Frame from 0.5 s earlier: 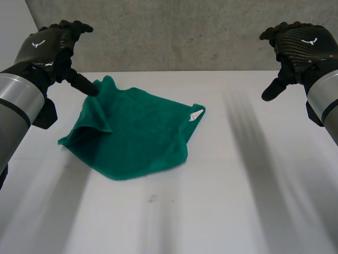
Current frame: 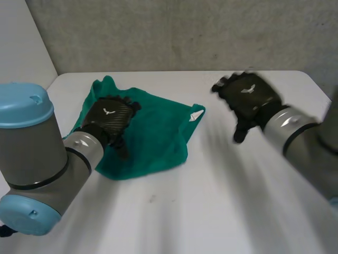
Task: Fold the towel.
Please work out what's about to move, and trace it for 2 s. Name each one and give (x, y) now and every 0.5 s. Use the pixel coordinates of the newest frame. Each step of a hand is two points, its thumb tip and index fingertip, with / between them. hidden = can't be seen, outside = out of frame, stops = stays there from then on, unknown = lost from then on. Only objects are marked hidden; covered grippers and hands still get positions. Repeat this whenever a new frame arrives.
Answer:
green towel: (134, 131) (134, 131) (131, 128) (168, 112) (193, 116)
left robot hand: (125, 158)/(139, 107) (86, 156)/(96, 107) (70, 155)/(79, 107) (97, 160)/(110, 115) (119, 162)/(134, 116)
right robot hand: (238, 141)/(212, 90) (189, 162)/(176, 132) (182, 142)/(174, 125) (196, 61)/(190, 44) (213, 43)/(208, 25)

